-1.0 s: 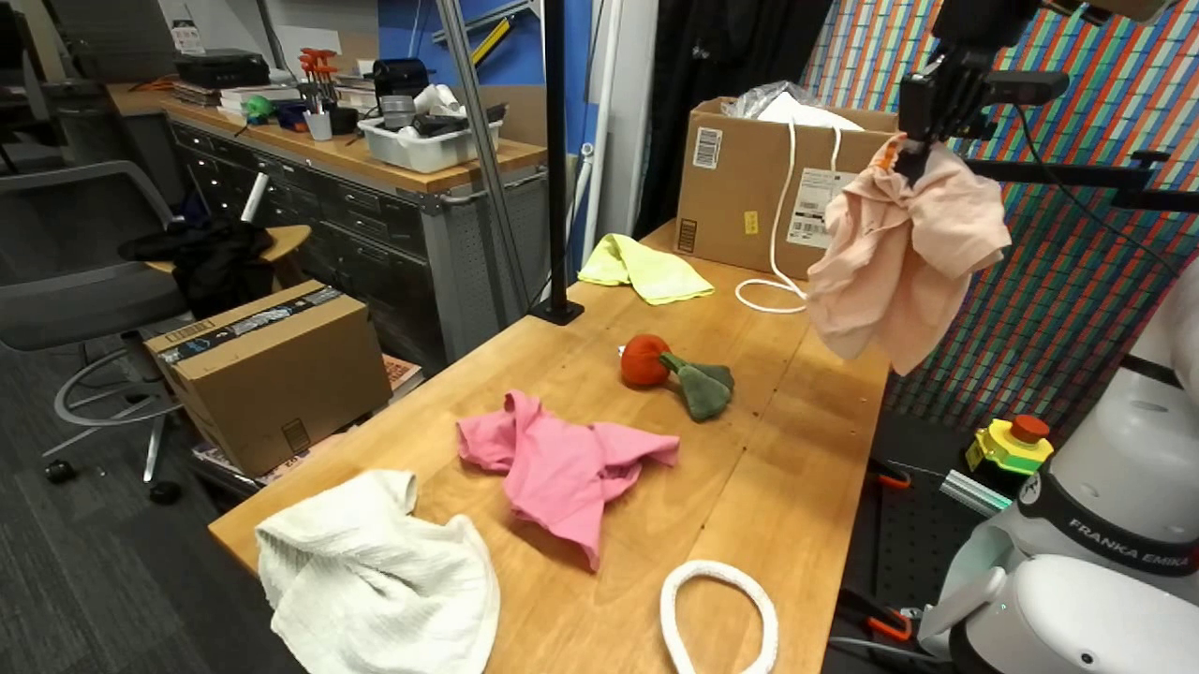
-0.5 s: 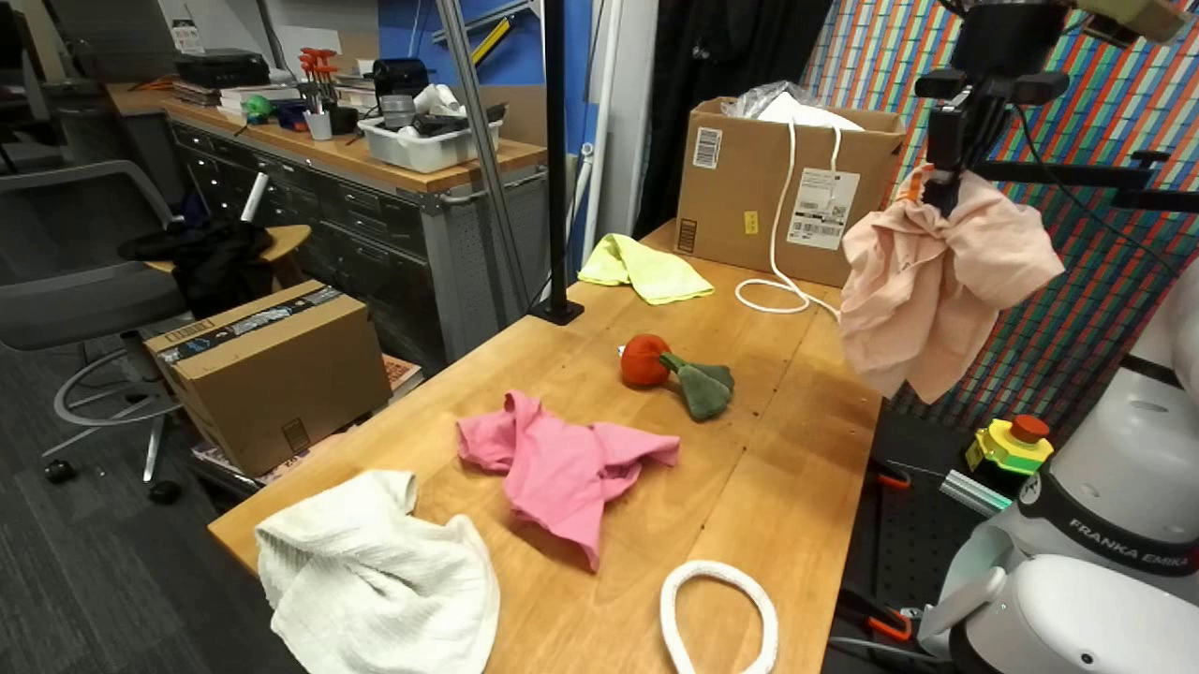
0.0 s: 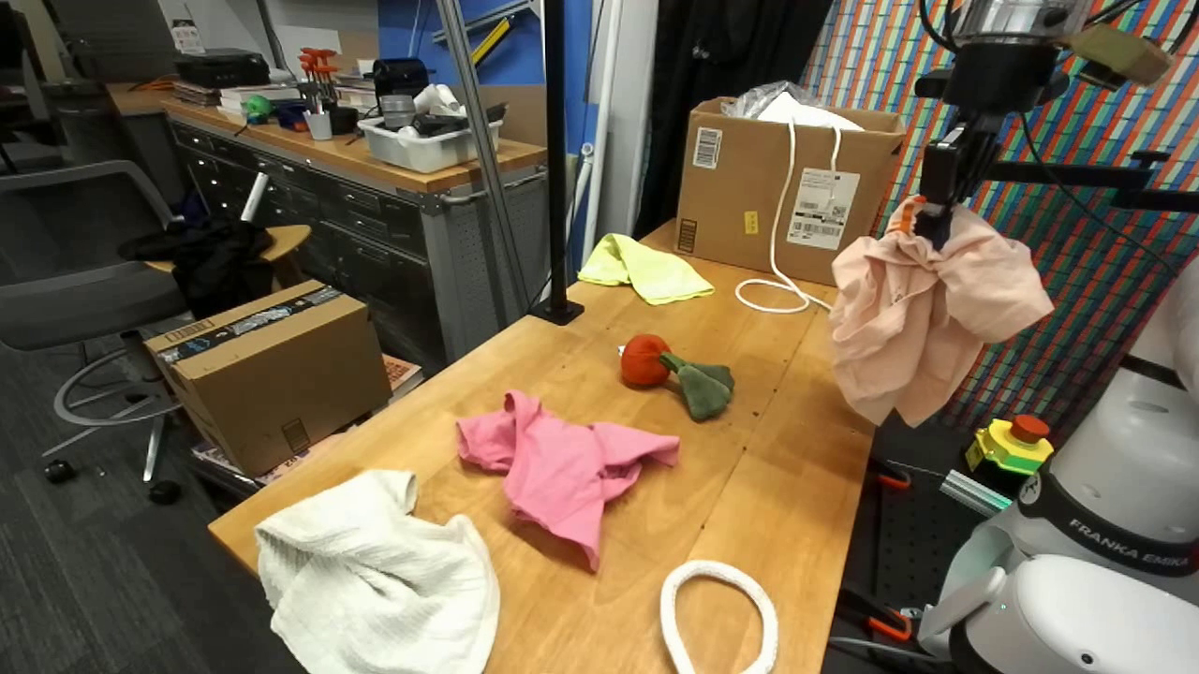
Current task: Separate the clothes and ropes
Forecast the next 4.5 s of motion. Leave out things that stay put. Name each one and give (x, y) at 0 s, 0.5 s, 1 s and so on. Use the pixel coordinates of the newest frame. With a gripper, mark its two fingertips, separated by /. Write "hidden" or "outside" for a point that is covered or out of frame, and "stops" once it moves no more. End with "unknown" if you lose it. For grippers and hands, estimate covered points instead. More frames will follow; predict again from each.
peach printed cloth: (931, 307) (902, 310) (862, 303) (851, 312) (850, 330) (849, 348) (848, 365) (847, 377) stops
gripper: (931, 233)/(927, 234) (907, 237)/(902, 239) (878, 229)/(872, 230) (867, 242)/(860, 243) (866, 263)/(859, 264) (855, 285)/(848, 287) (854, 301)/(847, 304) (861, 290)/(828, 300) (847, 265)/(798, 282) (800, 233)/(762, 249)

